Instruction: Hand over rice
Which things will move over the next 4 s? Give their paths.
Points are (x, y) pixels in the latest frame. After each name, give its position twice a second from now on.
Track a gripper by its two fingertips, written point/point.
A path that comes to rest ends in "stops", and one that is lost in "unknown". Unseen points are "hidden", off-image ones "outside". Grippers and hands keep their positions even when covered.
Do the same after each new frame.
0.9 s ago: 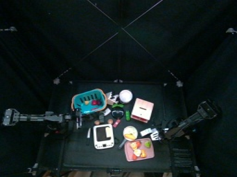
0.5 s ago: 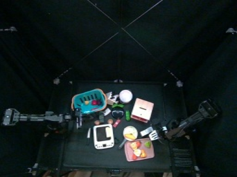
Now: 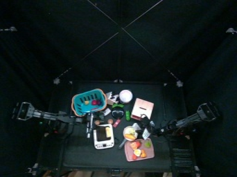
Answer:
small white rice box: (138, 127) (133, 129) (127, 130) (123, 130) stops
robot's left gripper: (103, 120)/(102, 129) (116, 123)/(115, 133) (119, 128)/(118, 137) (120, 128)/(119, 137) (119, 126)/(118, 135) (119, 126)/(119, 135) (121, 126)/(121, 135) stops
robot's right gripper: (136, 132)/(139, 127) (126, 137)/(127, 131) (124, 134)/(125, 127) stops

